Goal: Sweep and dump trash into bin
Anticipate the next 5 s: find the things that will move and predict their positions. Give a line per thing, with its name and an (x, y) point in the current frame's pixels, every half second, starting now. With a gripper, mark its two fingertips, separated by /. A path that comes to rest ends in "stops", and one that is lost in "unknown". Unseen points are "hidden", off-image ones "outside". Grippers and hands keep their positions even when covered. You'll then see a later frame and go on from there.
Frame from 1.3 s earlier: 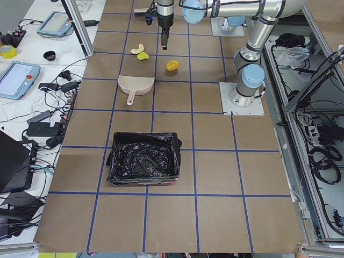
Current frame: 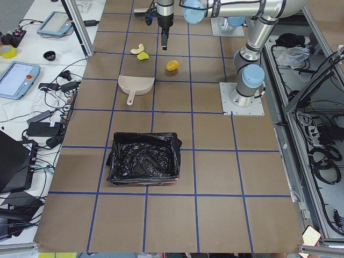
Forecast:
robot's left gripper: (165, 50)/(166, 39) (164, 50)/(166, 40) (164, 52)/(165, 41) (160, 62)/(157, 51) (153, 74)/(142, 66) (145, 79)/(132, 74) (140, 86)/(124, 84) (134, 92)/(119, 92) (133, 89)/(120, 90) (136, 91)/(125, 90) (137, 93)/(126, 92)
robot's right gripper: outside outside outside (165, 0)/outside outside outside (161, 1)/outside (162, 6)/outside (165, 11)/(163, 5) stops

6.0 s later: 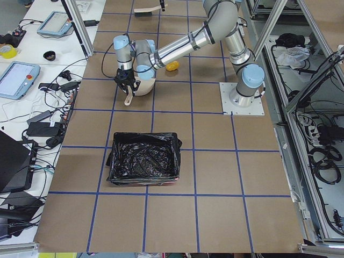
beige dustpan: (138, 88) (135, 84) (132, 80) (129, 76) (130, 73) (133, 70) (133, 67) (134, 65) (136, 63) (138, 62) (138, 61)
hand brush with black bristles: (148, 11) (148, 11) (148, 11) (148, 11) (147, 14) (145, 17) (148, 27) (150, 37) (151, 44) (151, 52) (155, 48)
curved croissant piece: hidden hidden hidden hidden hidden (138, 49) (138, 49) (138, 49) (138, 52) (138, 55) (136, 56)
robot's left gripper: (133, 96)/(128, 96) (131, 95)/(126, 94) (128, 91)/(123, 91) (128, 84)/(123, 84) (128, 78)/(123, 78) (132, 75)/(127, 75) (133, 73)/(129, 73) (135, 71)/(130, 71) (137, 68)/(132, 69) (139, 67)/(134, 68) (136, 66)/(131, 65)
robot's right gripper: (164, 12)/(163, 7) (163, 12)/(162, 7) (163, 11)/(162, 9) (162, 11)/(162, 9) (160, 10)/(160, 8) (157, 18)/(157, 16) (161, 29)/(161, 27) (165, 39)/(165, 37) (166, 47)/(166, 45) (164, 56)/(164, 53) (168, 56)/(168, 54)

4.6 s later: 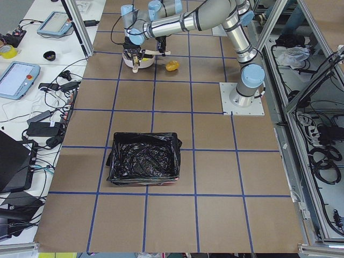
beige dustpan: (138, 61) (138, 61) (139, 62) (143, 64) (148, 67) (159, 76) (165, 86) (166, 88) (166, 83) (167, 79) (168, 75)
hand brush with black bristles: (152, 54) (157, 47) (160, 42) hidden hidden (186, 39) (188, 43) (188, 49) (188, 55) (188, 59) (188, 61)
yellow sponge wedge: (144, 59) (141, 59) (141, 61) (145, 64) (148, 66) (161, 76) (166, 87) (166, 88) (167, 83) (167, 79) (168, 75)
curved croissant piece: (138, 56) (135, 57) (136, 58) (139, 61) (143, 63) (155, 73) (161, 84) (162, 85) (162, 80) (163, 76) (164, 72)
robot's left gripper: (139, 67)/(134, 67) (135, 66)/(130, 66) (133, 68)/(129, 68) (130, 70)/(125, 69) (139, 75)/(133, 74) (156, 84)/(151, 84) (167, 97)/(161, 97) (170, 97)/(165, 97) (170, 90)/(164, 90) (170, 85)/(165, 85) (170, 82)/(166, 82)
robot's right gripper: (164, 57)/(165, 55) (169, 53)/(170, 51) (174, 41)/(174, 38) (180, 37)/(180, 34) (190, 37)/(190, 35) (197, 40)/(197, 38) (199, 45)/(199, 43) (200, 51)/(200, 48) (201, 54)/(201, 51) (203, 56)/(203, 54) (199, 66)/(199, 63)

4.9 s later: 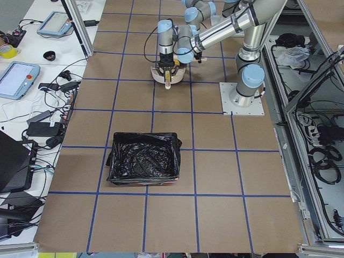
beige dustpan: (168, 75) (168, 74) (168, 72) (162, 73) (155, 74) (150, 81) (146, 95) (141, 108) (145, 133) (148, 153) (151, 163)
hand brush with black bristles: (188, 61) (187, 60) (186, 59) (180, 49) (174, 39) (167, 29) (158, 20) (149, 11) stops
yellow sponge wedge: (168, 75) (168, 74) (168, 73) (163, 74) (159, 75) (154, 83) (150, 97) (145, 110) (148, 134) (152, 153) (155, 160)
curved croissant piece: (164, 73) (164, 71) (164, 70) (158, 71) (153, 73) (147, 81) (143, 94) (138, 108) (140, 131) (143, 150) (146, 158)
orange bread roll: (173, 64) (172, 64) (171, 65) (163, 65) (156, 65) (150, 72) (145, 85) (140, 98) (143, 121) (147, 140) (149, 147)
robot's left gripper: (170, 82)/(166, 82) (170, 80)/(165, 80) (168, 79)/(163, 79) (163, 80)/(158, 79) (153, 83)/(148, 82) (147, 90)/(141, 89) (143, 106)/(137, 105) (135, 123)/(129, 122) (134, 149)/(128, 148) (142, 171)/(135, 170) (150, 189)/(143, 189)
robot's right gripper: (200, 63)/(201, 61) (195, 69)/(196, 67) (198, 62)/(199, 60) (200, 53)/(201, 51) (190, 43)/(190, 41) (177, 29)/(176, 26) (168, 15)/(167, 13) (164, 13)/(164, 10) stops

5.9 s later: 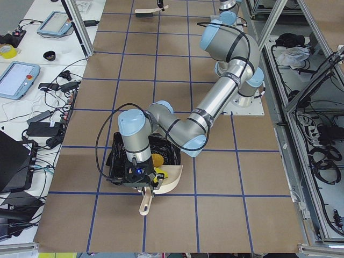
beige dustpan: (156, 181) (151, 179) (147, 176) (144, 175) (142, 173) (141, 170) (141, 167) (142, 166) (143, 166) (147, 166) (156, 168)
yellow sponge wedge: (160, 174) (153, 171) (148, 168) (147, 167) (145, 166) (144, 162) (144, 159) (144, 158) (145, 157) (148, 157) (155, 159)
curved croissant piece: (151, 171) (145, 168) (140, 165) (139, 163) (137, 161) (139, 158) stops
orange bread roll: (154, 160) (142, 159) (134, 158) (134, 155) (134, 153) (132, 150) (128, 147) stops
robot's left gripper: (154, 196)/(146, 196) (144, 190)/(136, 190) (139, 187)/(131, 187) (134, 178)/(126, 178) (135, 177)/(127, 177) (136, 173)/(128, 173) (135, 167)/(127, 167) (136, 166)/(128, 166) (135, 166)/(127, 166) (137, 166)/(129, 166) (148, 167)/(140, 168)
robot's right gripper: (164, 12)/(164, 10) (164, 13)/(164, 11) (164, 12)/(164, 10) (164, 12)/(164, 10) (164, 13)/(164, 10) (163, 13)/(164, 7) (163, 13)/(164, 6) (161, 8)/(161, 1) (160, 0)/outside outside outside

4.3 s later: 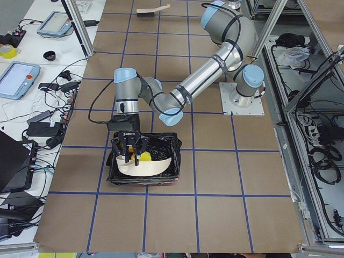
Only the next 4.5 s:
beige dustpan: (144, 166) (155, 167) (156, 169) (154, 171) (147, 169) (139, 167) (130, 157) (120, 134) (119, 112) (123, 91)
yellow sponge wedge: (145, 157) (154, 158) (156, 161) (156, 162) hidden hidden hidden (140, 174) stops
robot's left gripper: (136, 166)/(128, 167) (144, 167)/(136, 168) (148, 167)/(140, 168) (144, 169)/(137, 171) (137, 170)/(130, 171) (130, 168)/(123, 168) (111, 158)/(104, 156) (102, 135)/(95, 133) (104, 108)/(98, 106) (110, 95)/(104, 93)

